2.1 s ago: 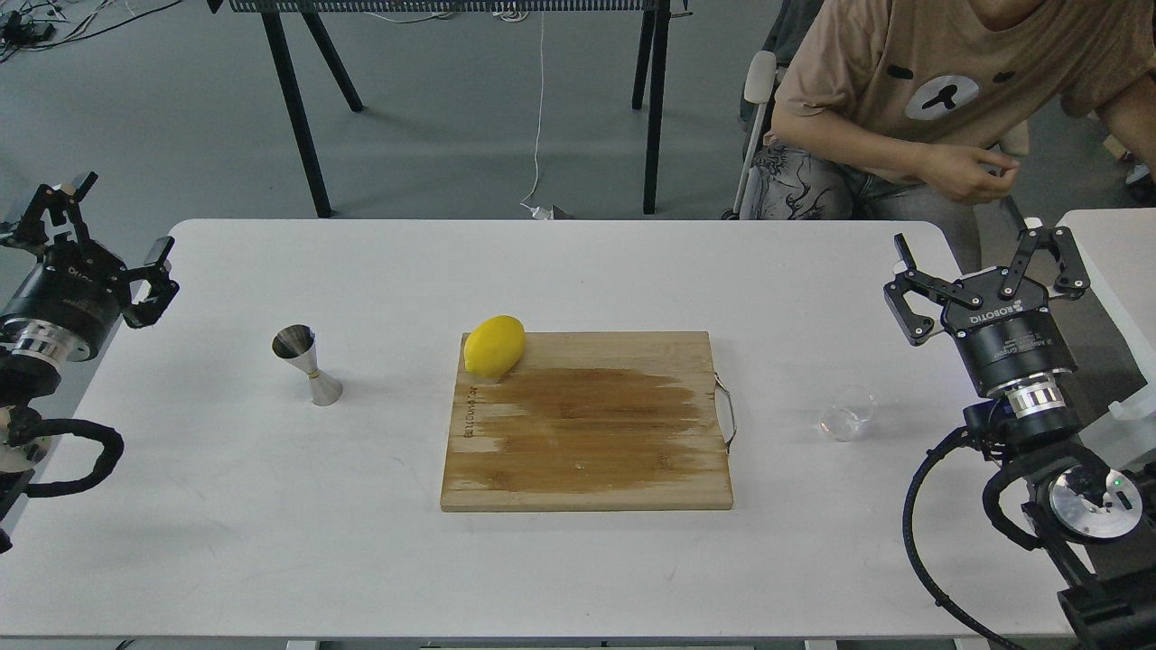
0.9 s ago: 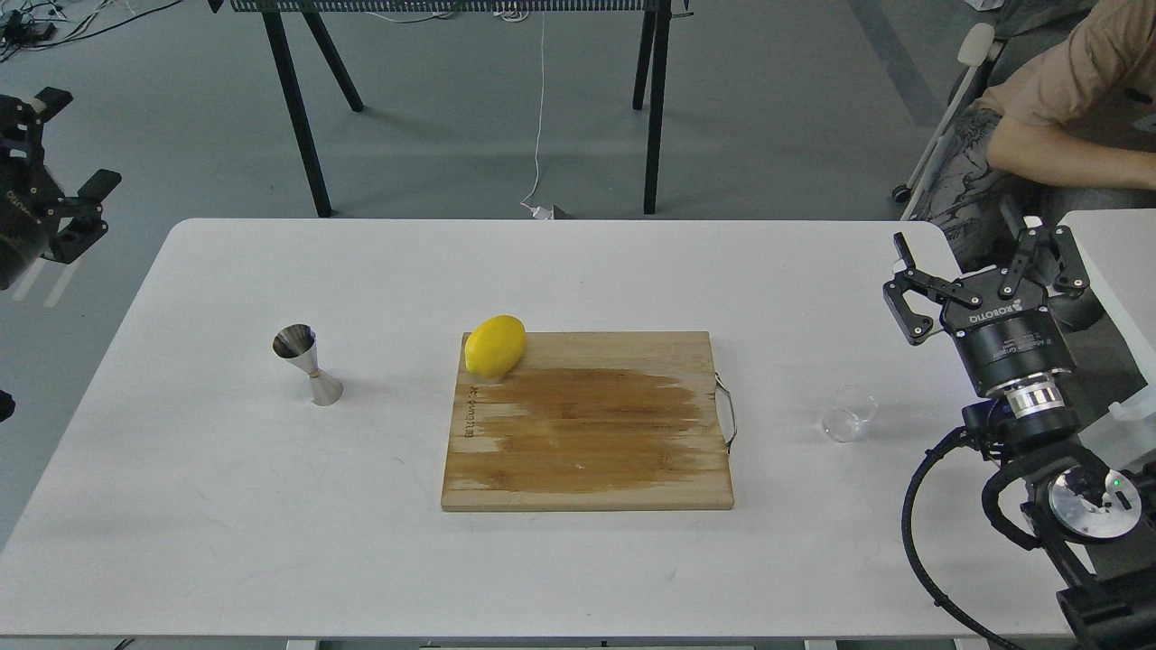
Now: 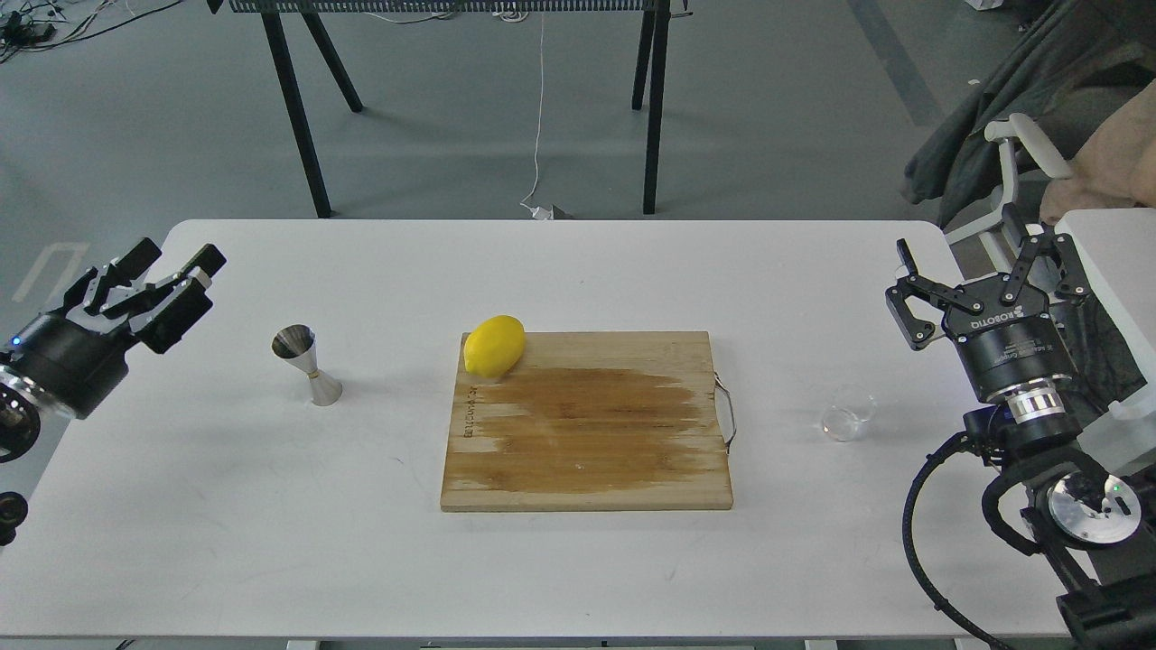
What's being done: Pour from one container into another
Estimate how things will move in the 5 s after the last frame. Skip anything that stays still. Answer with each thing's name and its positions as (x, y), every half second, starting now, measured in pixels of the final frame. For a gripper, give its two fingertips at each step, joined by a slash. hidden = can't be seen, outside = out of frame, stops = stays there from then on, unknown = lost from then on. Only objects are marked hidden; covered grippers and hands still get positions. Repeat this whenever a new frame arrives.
steel jigger: (307, 365) (307, 365) (307, 365) (307, 365) (306, 364) (303, 363) (347, 296) (561, 248) (601, 355) (591, 375) (591, 391)
robot's left gripper: (214, 246)/(153, 238) (277, 401)/(218, 391) (302, 398)/(244, 392) (341, 370)/(285, 364) (350, 358)/(305, 357) (324, 353)/(319, 353) (360, 254)/(355, 253) (599, 248)/(594, 245) (633, 355)/(629, 351) (618, 381)/(606, 372) (621, 392)/(597, 374)
robot's right gripper: (1009, 205)/(910, 236) (1007, 208)/(908, 239) (1009, 206)/(909, 237) (1009, 207)/(909, 237) (1011, 205)/(912, 236) (1011, 206)/(912, 236) (1019, 200)/(918, 230) stops

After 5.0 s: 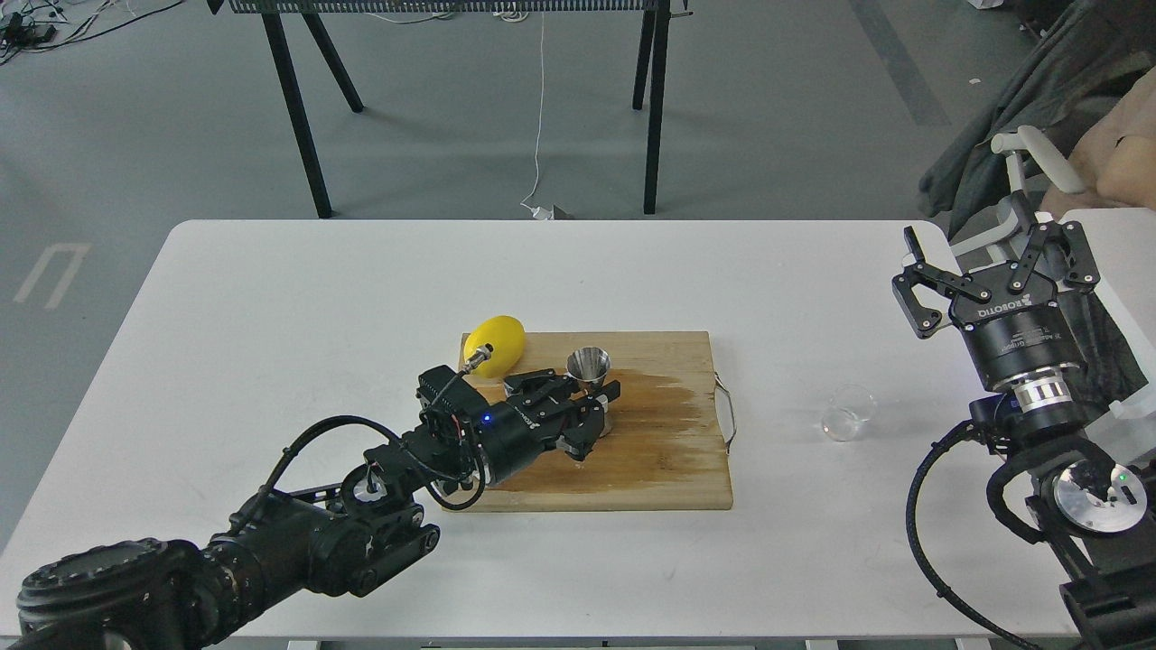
robot's left gripper: (622, 392)/(597, 374) (626, 417)/(578, 380) (624, 425)/(575, 389) (532, 422)/(484, 392) (375, 294)/(352, 325) (156, 176)/(220, 242) (147, 179)/(219, 241) (147, 185)/(218, 247) stops
robot's right gripper: (1018, 192)/(917, 224) (1017, 194)/(916, 225) (1016, 196)/(915, 227) (1014, 194)/(913, 225) (962, 212)/(871, 251) (980, 303)/(896, 323) (957, 426)/(882, 444) (914, 424)/(846, 441) (896, 418)/(829, 432) (885, 404)/(821, 418) (863, 402)/(818, 412)

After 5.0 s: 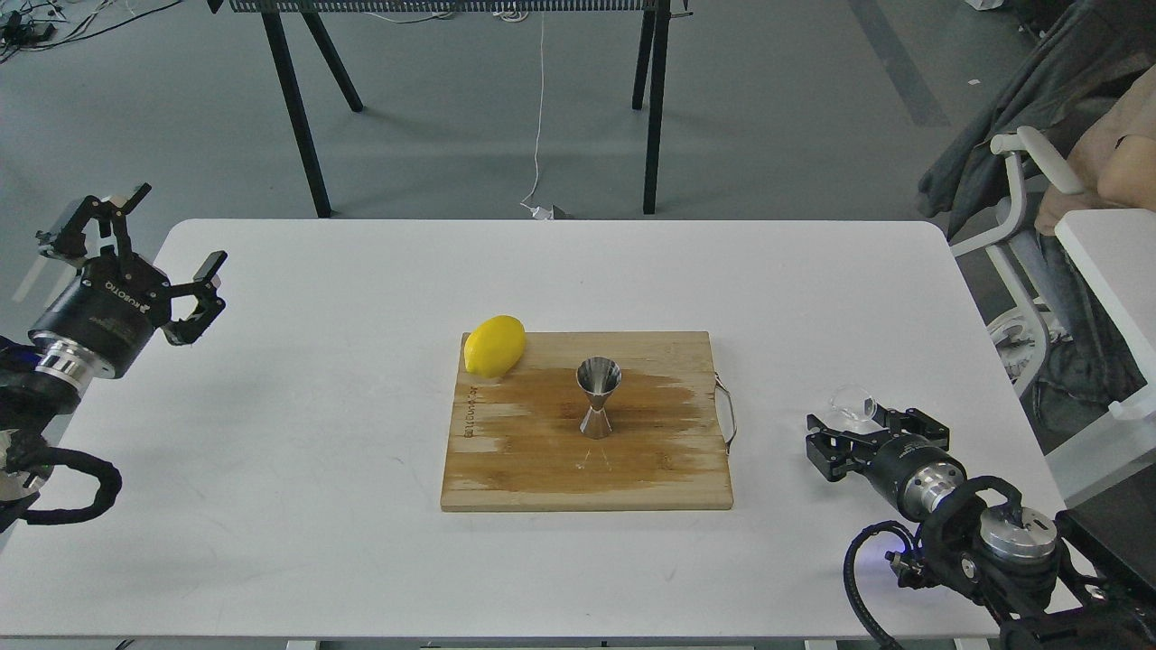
small clear glass cup: (849, 413) (834, 367) (809, 305) (637, 264) (604, 301) (605, 324) (604, 326) (600, 332) (599, 333) (595, 328) (589, 324)
robot's right gripper: (863, 402)/(819, 412) (852, 401)/(827, 407) (811, 294)/(786, 305) (637, 232)/(624, 260) (597, 271)/(593, 298) (598, 294)/(598, 319) (590, 299)/(594, 323) (589, 302)/(596, 323) (585, 307)/(594, 327) (582, 306)/(593, 324) (572, 304)/(586, 320)

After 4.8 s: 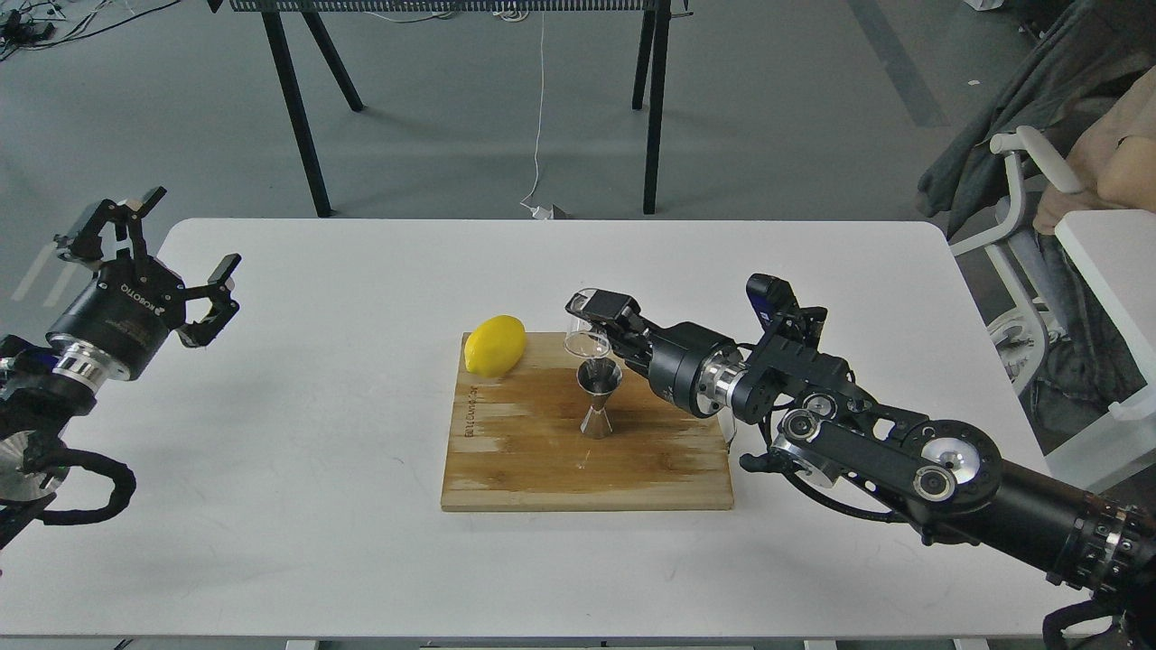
small clear glass cup: (589, 325) (591, 323) (591, 321) (592, 273) (817, 277) (907, 345) (894, 394) (875, 409) (871, 418) stops
robot's right gripper: (573, 306)/(586, 323) (574, 310)/(589, 325) (572, 309)/(588, 322) (581, 241)/(585, 266) (845, 192)/(817, 205) (917, 351)/(890, 352) (906, 389)/(877, 390) (884, 404)/(853, 406) (889, 412)/(844, 416) (895, 414)/(834, 419) (899, 416)/(832, 422)

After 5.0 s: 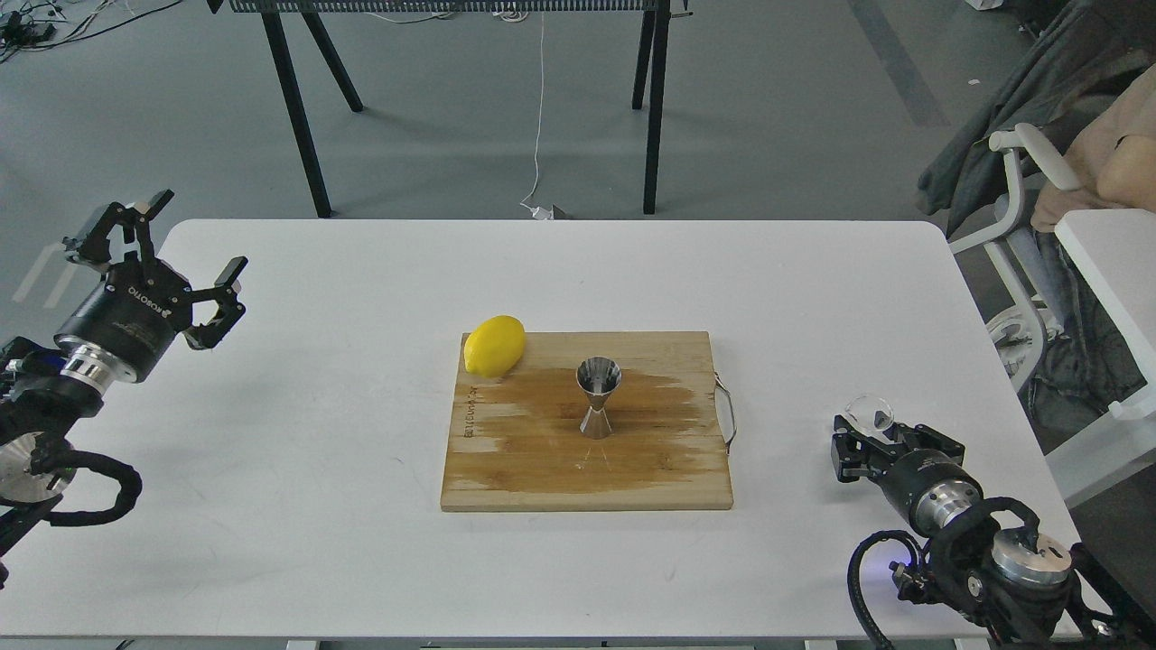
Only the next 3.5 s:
robot's left gripper: (168, 197)/(236, 258) (168, 197)/(236, 257) (168, 196)/(236, 256) (168, 196)/(236, 257) (168, 197)/(236, 258) (167, 197)/(235, 258) (175, 204)/(241, 265) (175, 222)/(240, 281)
robot's right gripper: (899, 416)/(832, 422) (900, 416)/(831, 422) (899, 414)/(831, 420) (899, 415)/(830, 421) (896, 412)/(827, 418) (919, 374)/(846, 389) (958, 245)/(874, 281) (957, 257)/(878, 291)

